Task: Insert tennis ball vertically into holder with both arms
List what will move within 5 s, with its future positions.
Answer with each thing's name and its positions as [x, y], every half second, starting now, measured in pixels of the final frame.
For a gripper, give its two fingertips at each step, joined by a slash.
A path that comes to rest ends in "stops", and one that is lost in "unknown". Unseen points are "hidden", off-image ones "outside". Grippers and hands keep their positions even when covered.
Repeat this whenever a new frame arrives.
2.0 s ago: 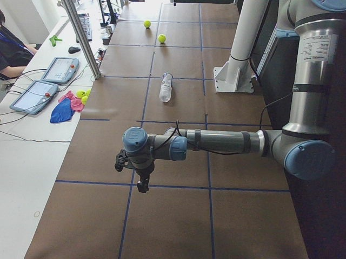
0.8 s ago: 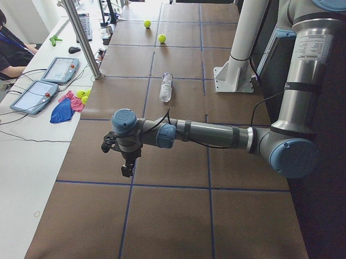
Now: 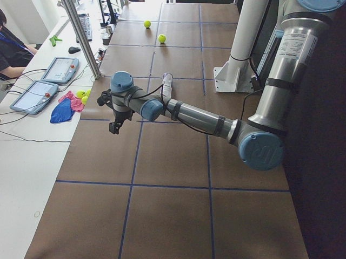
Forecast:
clear tennis ball can: [166, 87] [166, 87] [166, 87] [166, 87] [166, 87] [166, 87] [166, 87] [166, 87] [165, 87] [165, 87] [161, 80]
robot's left gripper: [117, 134]/[129, 121] [124, 97]/[138, 89] [138, 77]/[151, 74] [154, 68]/[166, 67] [158, 66]/[170, 67] [161, 72]/[173, 73] [162, 77]/[174, 78] [162, 80]/[173, 82] [161, 82]/[173, 83] [161, 82]/[171, 83] [158, 73]/[167, 75]

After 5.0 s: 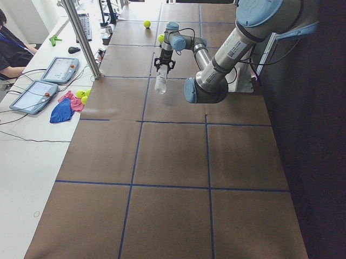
clear tennis ball can: [161, 79] [159, 64] [158, 54] [160, 57] [162, 59] [164, 63] [166, 66] stops
robot's left gripper: [157, 72]/[167, 74] [154, 55]/[164, 55] [152, 42]/[162, 41] [154, 43]/[164, 41] [157, 47]/[167, 45] [161, 55]/[170, 53] [161, 59]/[171, 56] [159, 59]/[170, 56] stops
robot's right gripper: [166, 6]/[163, 2] [166, 6]/[163, 2] [165, 6]/[163, 2] [165, 6]/[163, 2] [165, 6]/[163, 2] [165, 6]/[163, 2] [165, 6]/[163, 2] [165, 6]/[163, 2] [163, 9]/[161, 5] [159, 20]/[157, 16] [159, 30]/[156, 25]

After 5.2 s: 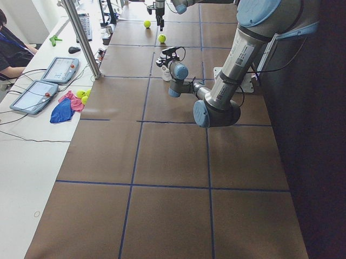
yellow tennis ball: [162, 38] [162, 38] [161, 38] [160, 38] [160, 36] [161, 32] [162, 33] [162, 37] [163, 42] [164, 45] [165, 58]
robot's right gripper: [160, 34]/[157, 29] [162, 39]/[159, 34] [163, 43]/[159, 37] [162, 44]/[160, 40] [159, 43]/[157, 39] [160, 37]/[160, 34] [163, 37]/[164, 33] [162, 43]/[163, 40] [163, 48]/[164, 44] [164, 53]/[165, 49] [164, 54]/[166, 47]

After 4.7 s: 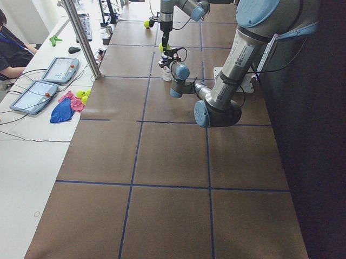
yellow tennis ball: [164, 47] [166, 64] [167, 76] stops
robot's right gripper: [164, 54]/[165, 49] [164, 54]/[166, 47] [162, 51]/[163, 45] [152, 36]/[151, 30] [146, 23]/[144, 17] [142, 21]/[139, 16] [146, 24]/[142, 18] [148, 27]/[144, 21] [148, 29]/[144, 23] [148, 29]/[144, 24] [145, 28]/[142, 24]

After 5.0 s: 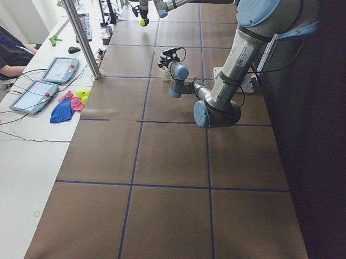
yellow tennis ball: [143, 23] [142, 21] [144, 22] [153, 28] [159, 34] [160, 39] [157, 43] [160, 48] [162, 54] [164, 62] [165, 68]
robot's right gripper: [144, 28]/[141, 24] [140, 26]/[139, 23] [145, 28]/[145, 25] [156, 33]/[157, 30] [162, 41]/[164, 38] [160, 47]/[162, 43] [158, 49]/[160, 45] [160, 51]/[162, 47] [161, 52]/[163, 46] [161, 52]/[164, 46] [161, 46]/[161, 40]

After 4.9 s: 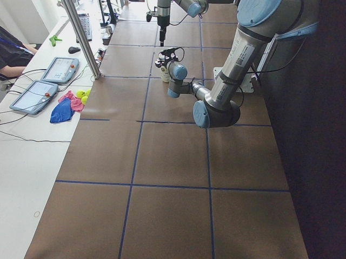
robot's left gripper: [158, 61]/[168, 57] [157, 54]/[169, 50] [149, 49]/[161, 46] [132, 58]/[144, 54] [117, 69]/[130, 66] [109, 92]/[121, 86] [110, 115]/[120, 105] [117, 153]/[126, 138] [143, 186]/[149, 167] [157, 191]/[162, 172] [156, 189]/[161, 170]
robot's right gripper: [161, 49]/[163, 43] [158, 42]/[158, 35] [152, 32]/[151, 25] [150, 15]/[147, 9] [158, 7]/[155, 2] [171, 5]/[169, 1] [178, 6]/[176, 2] stops

